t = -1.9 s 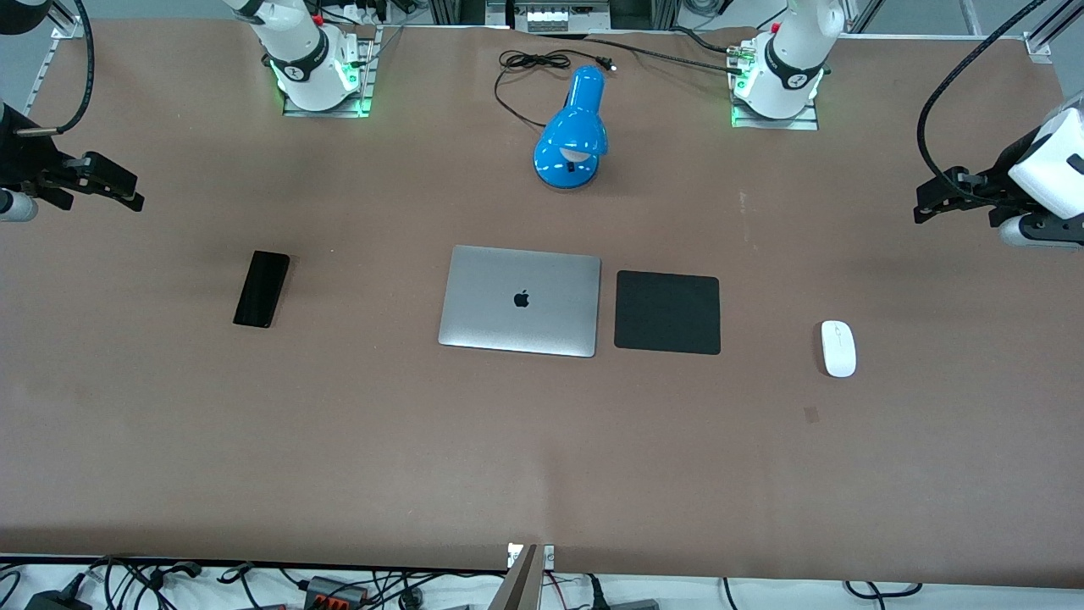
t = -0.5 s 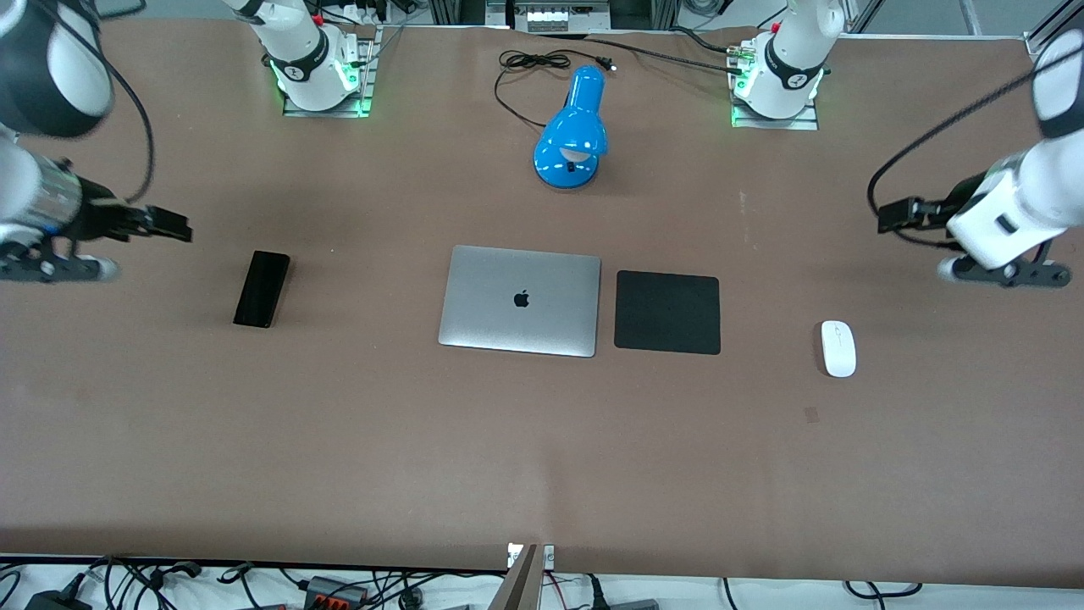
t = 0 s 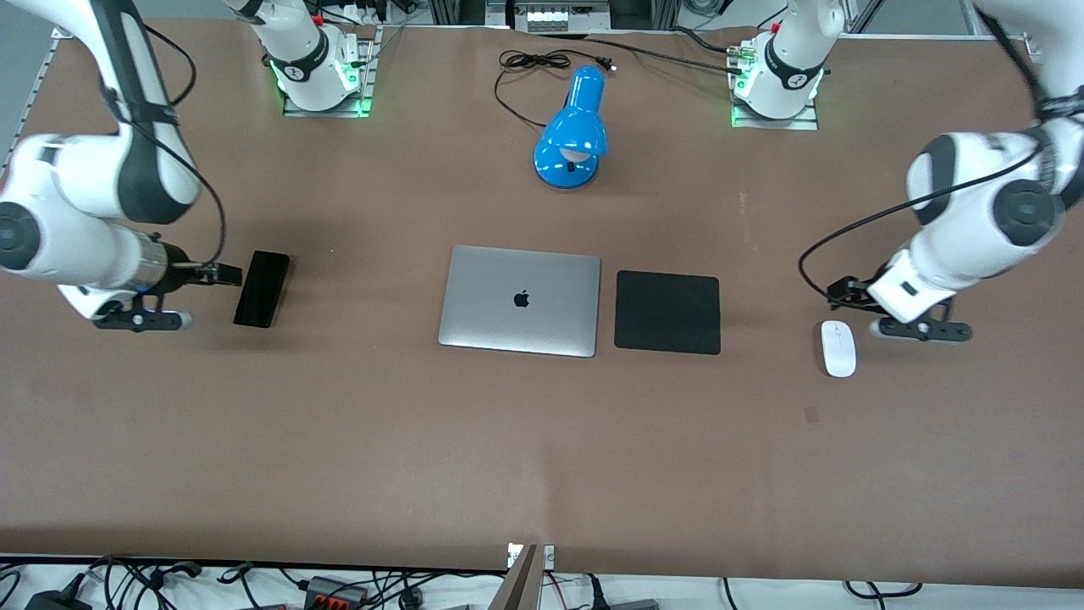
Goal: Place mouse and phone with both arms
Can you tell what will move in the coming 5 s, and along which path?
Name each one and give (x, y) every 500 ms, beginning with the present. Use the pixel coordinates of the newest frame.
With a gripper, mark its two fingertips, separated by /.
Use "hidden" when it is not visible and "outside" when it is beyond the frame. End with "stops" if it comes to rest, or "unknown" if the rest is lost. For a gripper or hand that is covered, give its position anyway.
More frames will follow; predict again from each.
black smartphone: (261, 288) (261, 288) (261, 288) (261, 288) (261, 288) (263, 289) (279, 292) (314, 298) (352, 295) (389, 292) (405, 290)
white computer mouse: (838, 347) (838, 347) (838, 347) (840, 349) (842, 353) (822, 348) (798, 339) hidden (674, 307) stops
robot's left gripper: (833, 306)/(886, 309) (816, 332)/(863, 335) (812, 352)/(857, 354) (819, 351)/(862, 352) (824, 354)/(852, 354) (820, 355)/(851, 358) (738, 329)/(769, 333) (665, 310)/(694, 311) (659, 308)/(687, 310) (655, 310)/(697, 312) (700, 287)/(752, 286)
robot's right gripper: (188, 279)/(237, 280) (219, 280)/(264, 282) (227, 281)/(268, 287) (237, 284)/(277, 290) (239, 286)/(280, 291) (249, 287)/(284, 291) (248, 286)/(282, 289) (282, 303)/(318, 301) (341, 293)/(376, 291) (371, 292)/(405, 295) (388, 287)/(421, 291)

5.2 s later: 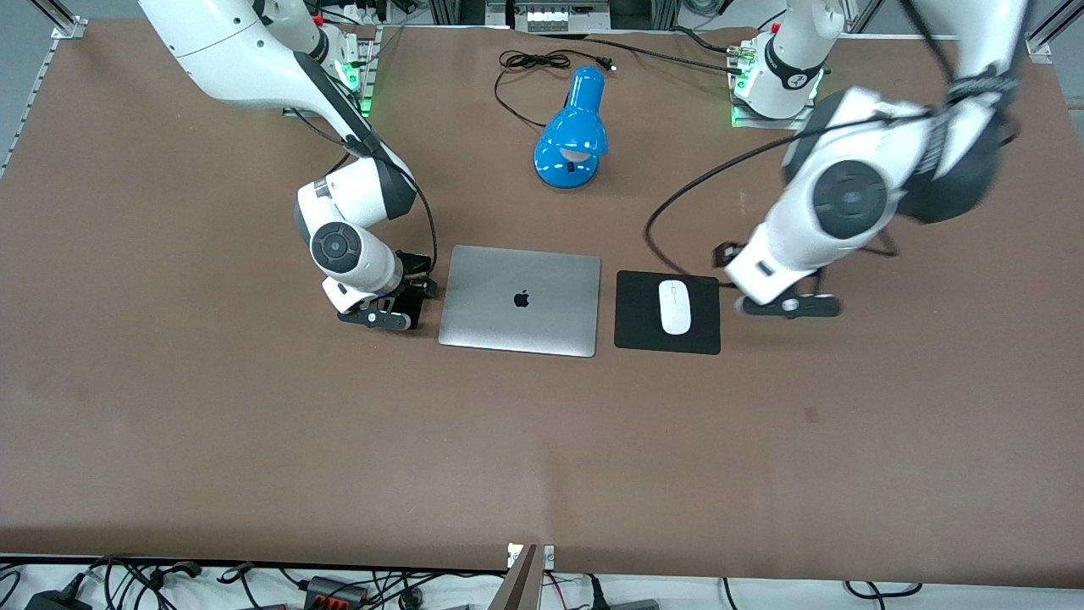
robot's left gripper: (731, 263)/(788, 264) (854, 232)/(921, 235) (883, 247)/(949, 246) (900, 216)/(968, 214) stops
robot's right gripper: (387, 287)/(423, 292) (365, 293)/(411, 302) (249, 303)/(306, 311) (126, 312)/(189, 316) (29, 299)/(103, 302) (33, 291)/(107, 294) (72, 241)/(139, 243) (73, 220)/(140, 221) (62, 213)/(131, 215) stops

